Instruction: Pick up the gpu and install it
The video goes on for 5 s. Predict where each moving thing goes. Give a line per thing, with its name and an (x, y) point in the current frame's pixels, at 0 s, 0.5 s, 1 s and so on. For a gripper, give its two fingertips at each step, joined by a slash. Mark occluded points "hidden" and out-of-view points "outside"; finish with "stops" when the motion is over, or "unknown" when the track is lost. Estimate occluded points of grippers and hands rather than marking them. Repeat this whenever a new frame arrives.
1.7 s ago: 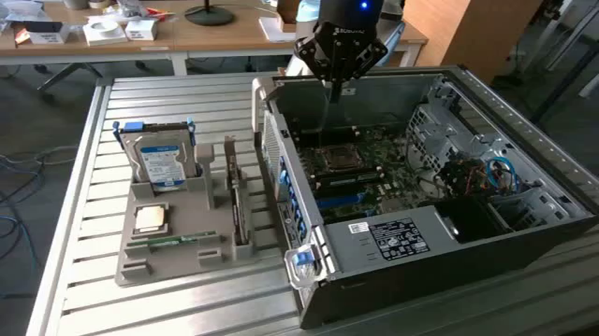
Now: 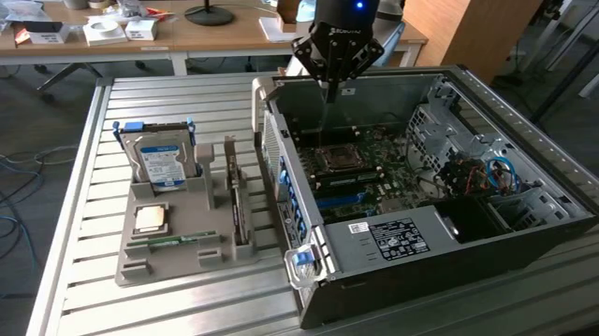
gripper: (328, 99)/(327, 99) (321, 100)/(320, 100) (313, 100)/(313, 100) (304, 102)/(303, 102) (293, 103)/(293, 103) (283, 104)/(283, 104) (276, 105)/(276, 105) (269, 106)/(268, 106) (261, 107)/(261, 107) (254, 109)/(253, 109) (247, 110)/(247, 110)

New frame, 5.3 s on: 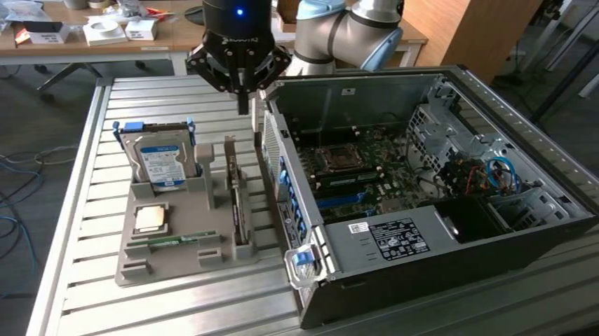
gripper: (243, 111)/(242, 111) (236, 112)/(235, 112) (231, 113)/(231, 113) (231, 113)/(230, 113) (231, 113)/(230, 113) (231, 115)/(231, 115) (232, 119)/(232, 119) (233, 123)/(233, 123) (234, 127)/(233, 127) (234, 131)/(234, 131) (232, 134)/(232, 134)

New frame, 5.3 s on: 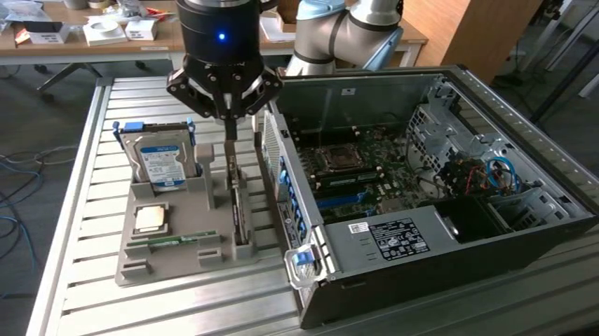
gripper: (231, 136)/(231, 136) (230, 138)/(230, 138) (229, 139)/(229, 139) (229, 139)/(229, 139) (229, 139)/(229, 139) (232, 139)/(227, 139) (239, 138)/(219, 139) (241, 138)/(217, 139) (242, 143)/(217, 144) (242, 147)/(218, 149) (242, 152)/(218, 154)

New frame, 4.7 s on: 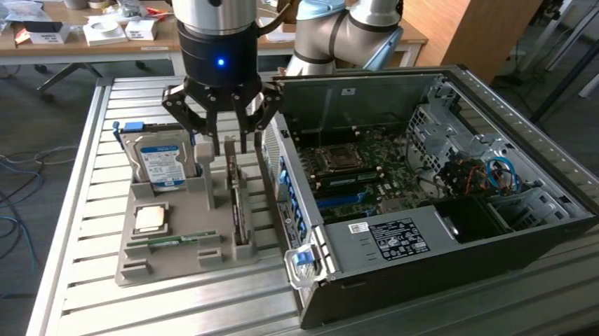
gripper: (242, 149)/(218, 151) (242, 154)/(219, 156) (242, 159)/(219, 160) (242, 163)/(220, 165) (243, 167)/(220, 169) (243, 171)/(221, 173) (243, 176)/(221, 177) (243, 180)/(221, 181) (243, 183)/(222, 185) (243, 187)/(222, 189) (243, 190)/(223, 192)

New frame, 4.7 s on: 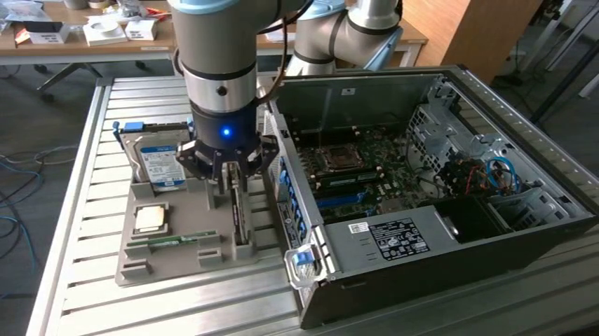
gripper: (243, 188)/(222, 190) (243, 190)/(223, 192) (244, 191)/(223, 193) (244, 193)/(223, 195) (244, 195)/(223, 197) (244, 198)/(224, 200) (244, 200)/(224, 202) (244, 202)/(224, 204) stops

